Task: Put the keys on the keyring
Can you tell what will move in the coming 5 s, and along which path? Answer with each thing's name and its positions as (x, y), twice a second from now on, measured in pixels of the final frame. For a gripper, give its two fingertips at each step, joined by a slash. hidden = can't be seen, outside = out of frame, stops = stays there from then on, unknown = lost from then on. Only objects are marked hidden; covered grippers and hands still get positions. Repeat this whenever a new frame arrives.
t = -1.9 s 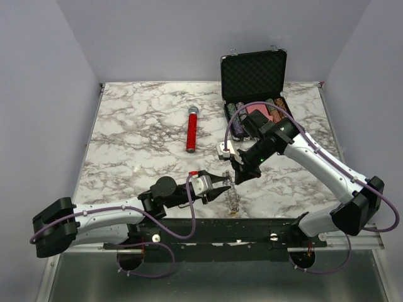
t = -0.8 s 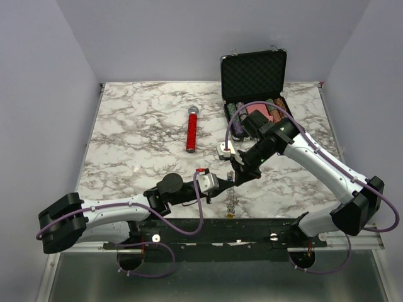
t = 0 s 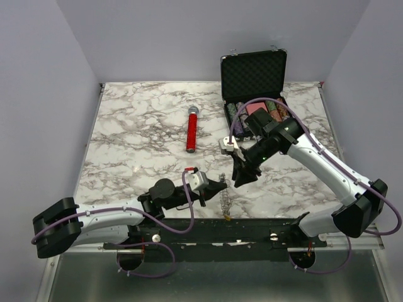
robot's left gripper: (227, 185)/(227, 185) (224, 180)/(224, 180) (225, 179)/(225, 179) (225, 178)/(225, 178) (220, 176)/(223, 182) (220, 177)/(224, 184) (225, 178)/(227, 182) (226, 178)/(227, 180) (226, 178)/(227, 181) (227, 180)/(227, 180) (222, 181)/(222, 181)
robot's right gripper: (235, 186)/(233, 179) (231, 187)/(228, 179) (228, 185)/(226, 179) (226, 181)/(226, 181) (228, 181)/(228, 181) (228, 182)/(228, 182) (228, 182)/(228, 182) (228, 182)/(228, 182) (228, 182)/(228, 182) (228, 182)/(228, 182) (233, 185)/(228, 173)

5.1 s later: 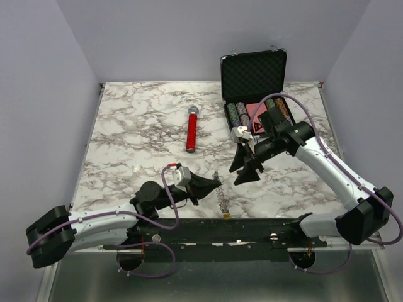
large metal keyring with small rings and tags: (221, 194) (208, 193) (201, 198) stops
robot's left gripper: (221, 182)/(221, 182) (207, 183)/(207, 183) (201, 188)/(201, 188) stops
robot's right gripper: (234, 183)/(230, 171) (242, 181)/(241, 167) (243, 179)/(244, 165) (248, 176)/(249, 163) (254, 174)/(256, 160) (258, 173)/(260, 160) (257, 174)/(260, 160) (257, 174)/(259, 160) (257, 176)/(259, 163) (246, 174)/(248, 167) (238, 171)/(242, 168)

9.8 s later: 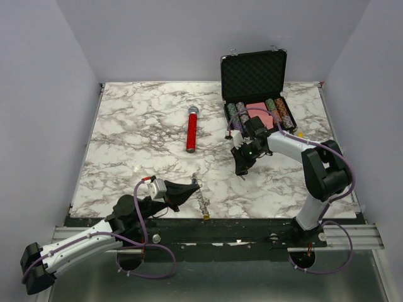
large metal keyring with small rings and tags: (200, 196) (200, 196) (200, 196) (199, 196) (199, 197) (199, 198) (199, 199) (203, 199) (204, 199) (209, 195) (215, 192)
key with black tag: (242, 174) (242, 174) (242, 174) (242, 174) (240, 176) (237, 179) (235, 183) (237, 187) (237, 188) (233, 182) (228, 183)
robot's left gripper: (199, 185)/(199, 185) (199, 185)/(199, 185) (199, 185)/(199, 185) (199, 185)/(199, 185) (198, 185)/(198, 185) (197, 185)/(197, 185) (201, 189)/(201, 189) (204, 189)/(204, 189) (206, 189)/(206, 189) (209, 186)/(209, 186) (213, 182)/(213, 182)
robot's right gripper: (236, 172)/(238, 170) (235, 171)/(236, 170) (236, 171)/(236, 171) (236, 171)/(236, 171) (232, 165)/(232, 165) (233, 169)/(233, 169) (236, 176)/(236, 176) (237, 182)/(237, 182) (237, 183)/(237, 183) (234, 177)/(234, 177) (228, 178)/(228, 178)

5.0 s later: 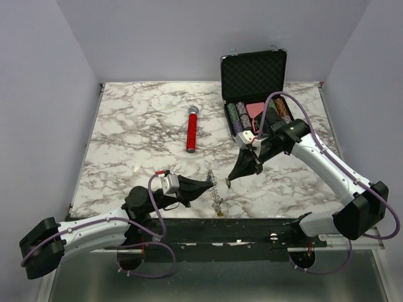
key with black tag: (228, 183) (225, 179) (223, 180) stops
robot's left gripper: (213, 183)/(213, 183) (214, 179)/(214, 179) (214, 178)/(214, 178) (215, 176)/(215, 176) stops
robot's right gripper: (228, 179)/(228, 179) (225, 175)/(225, 175) (223, 176)/(223, 176) (222, 174)/(222, 174) stops

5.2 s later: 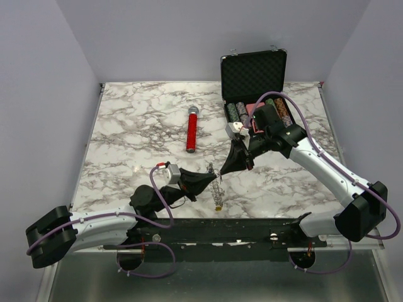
large metal keyring with small rings and tags: (215, 186) (210, 189) (207, 190) (213, 190) stops
robot's left gripper: (215, 174)/(215, 174) (208, 178)/(208, 178) (212, 181)/(212, 181) (212, 181)/(212, 181) (213, 181)/(213, 181) (213, 181)/(213, 181) stops

